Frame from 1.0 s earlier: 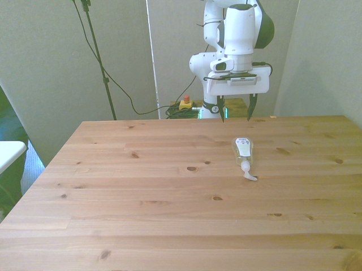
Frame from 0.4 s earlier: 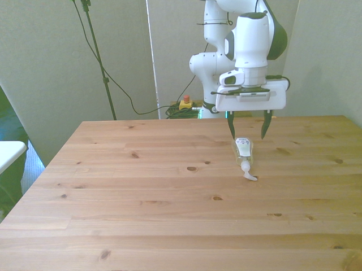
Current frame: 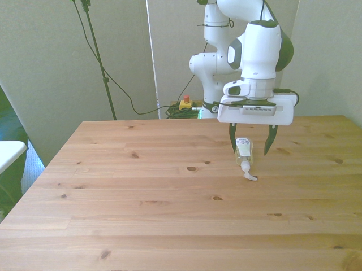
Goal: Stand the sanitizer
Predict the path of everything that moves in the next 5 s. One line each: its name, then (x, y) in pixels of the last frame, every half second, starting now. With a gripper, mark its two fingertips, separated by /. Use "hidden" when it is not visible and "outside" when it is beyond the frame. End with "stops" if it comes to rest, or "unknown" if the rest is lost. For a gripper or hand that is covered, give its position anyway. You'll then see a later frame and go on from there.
clear sanitizer pump bottle: (244, 155) (244, 155) (244, 155) (244, 155) (243, 156) (243, 164) (235, 175) (227, 187) (224, 186) (221, 194) (221, 197)
robot gripper: (235, 153)/(265, 155) (231, 169)/(261, 172) (227, 172)/(256, 176) (230, 174)/(249, 176) (237, 176)/(244, 177) (237, 178)/(243, 179) (229, 174)/(235, 175) (221, 169)/(227, 170) (219, 161)/(226, 163) (215, 172)/(222, 174) (215, 176)/(222, 178)

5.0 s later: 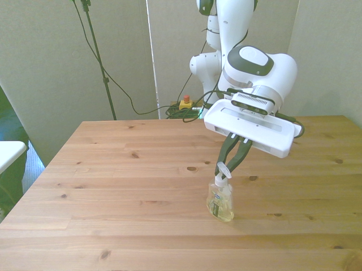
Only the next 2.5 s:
robot gripper: (215, 176)/(222, 178) (214, 174)/(231, 182) (214, 175)/(241, 188) (213, 162)/(245, 175) (212, 138)/(244, 147) (211, 114)/(244, 120)

